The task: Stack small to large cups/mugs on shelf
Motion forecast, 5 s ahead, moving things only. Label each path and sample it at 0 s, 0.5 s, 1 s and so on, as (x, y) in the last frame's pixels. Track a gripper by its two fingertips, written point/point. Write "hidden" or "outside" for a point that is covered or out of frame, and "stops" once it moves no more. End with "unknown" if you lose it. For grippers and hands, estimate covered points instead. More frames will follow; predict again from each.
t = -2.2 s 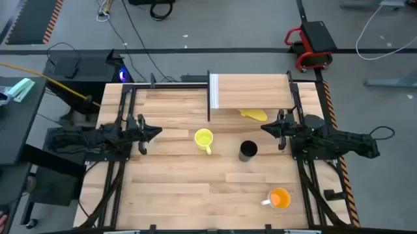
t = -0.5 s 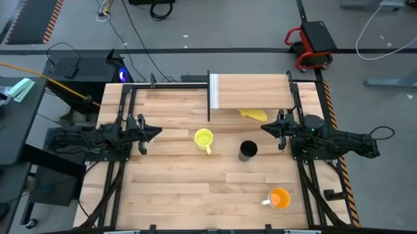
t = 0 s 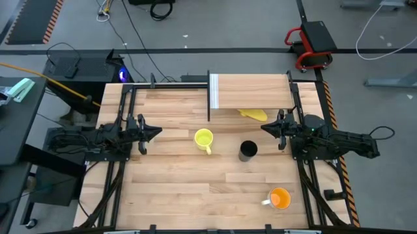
robot's left gripper: (162, 129)/(163, 130) (162, 127)/(162, 128) (156, 122)/(156, 122) (153, 116)/(153, 116) (174, 118)/(174, 118) (180, 117)/(180, 117) (185, 128)/(186, 128) (187, 133)/(188, 134) (187, 133)/(189, 135) (187, 130)/(189, 131) (194, 134)/(196, 135)
robot's right gripper: (261, 128)/(261, 127) (261, 128)/(261, 127) (261, 128)/(261, 127) (261, 126)/(261, 125) (267, 120)/(266, 119) (286, 118)/(286, 117) (298, 119)/(297, 118) (278, 120)/(277, 120) (257, 133)/(256, 133) (242, 137)/(242, 137) (235, 139)/(235, 139)

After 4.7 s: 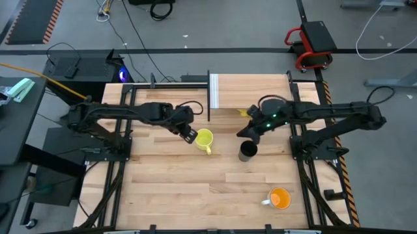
robot's left gripper: (189, 131)/(190, 133) (194, 135)/(197, 136) (198, 135)/(201, 137) stops
robot's right gripper: (236, 137)/(237, 136) (236, 139)/(236, 139) (237, 139)/(237, 139) (237, 137)/(237, 137) (230, 139)/(230, 139) (226, 137)/(226, 137) (219, 138)/(219, 138) (217, 138)/(217, 138) stops

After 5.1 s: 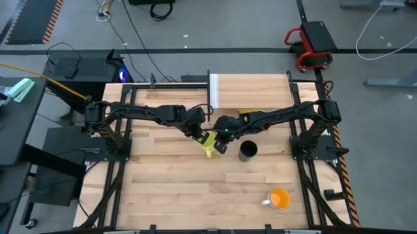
robot's right gripper: (216, 138)/(216, 138) (216, 138)/(216, 138) (218, 139)/(218, 139) (219, 139)/(219, 139) (218, 139)/(218, 139) (218, 141)/(218, 140) (219, 141)/(219, 140) (222, 143)/(222, 143) (225, 135)/(225, 135) stops

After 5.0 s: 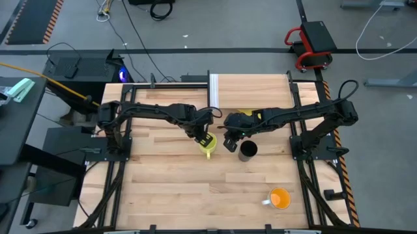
yellow mug: (208, 144) (209, 144) (213, 144) (215, 126) (219, 106) (225, 101) (226, 96) stops
robot's left gripper: (199, 137)/(202, 140) (203, 137)/(204, 138) (205, 138)/(206, 138) (209, 117)/(209, 117) (212, 96)/(212, 96) (220, 94)/(220, 94) (220, 89)/(220, 89) (219, 87)/(219, 87) stops
robot's right gripper: (224, 136)/(225, 135) (224, 135)/(224, 135) (225, 135)/(225, 135) (236, 128)/(236, 128) (238, 116)/(238, 116) (237, 103)/(237, 103) (238, 98)/(238, 98) stops

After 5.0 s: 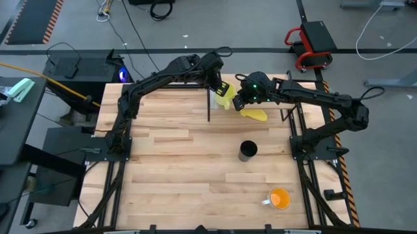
robot's left gripper: (217, 85)/(219, 86) (214, 86)/(216, 87) (212, 89)/(213, 90) (213, 90)/(215, 91) (213, 91)/(214, 92) (209, 92)/(210, 93) (211, 93)/(212, 94) (216, 96)/(217, 96) (216, 96)/(217, 96) (216, 96)/(217, 96) (214, 100)/(214, 100)

